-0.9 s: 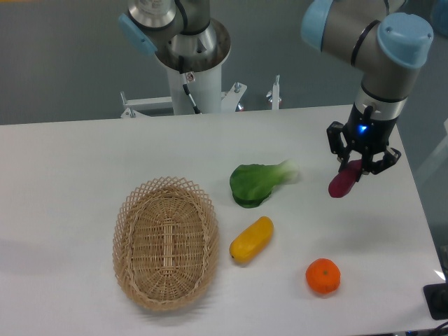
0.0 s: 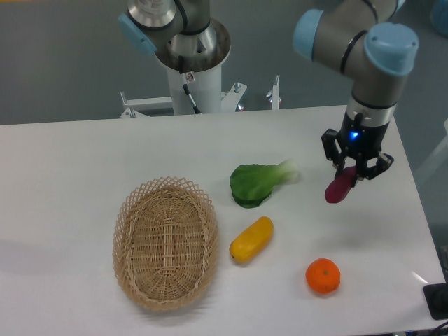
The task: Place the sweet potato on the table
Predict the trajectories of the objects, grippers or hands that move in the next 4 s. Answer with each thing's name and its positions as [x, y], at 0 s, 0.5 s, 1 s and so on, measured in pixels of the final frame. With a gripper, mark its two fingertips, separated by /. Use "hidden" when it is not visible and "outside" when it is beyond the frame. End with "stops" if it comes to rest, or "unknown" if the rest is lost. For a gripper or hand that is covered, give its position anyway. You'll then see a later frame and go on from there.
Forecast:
purple sweet potato: [342, 185] [326, 194] [312, 205] [303, 215] [300, 219] stops
gripper: [351, 182]/[341, 177] [336, 189]/[326, 184] [320, 204]/[311, 199] [311, 215]/[303, 210] [307, 217]/[299, 211] [321, 222]/[290, 202] [337, 214]/[301, 197] [385, 195]/[343, 180] [414, 144]/[379, 123]

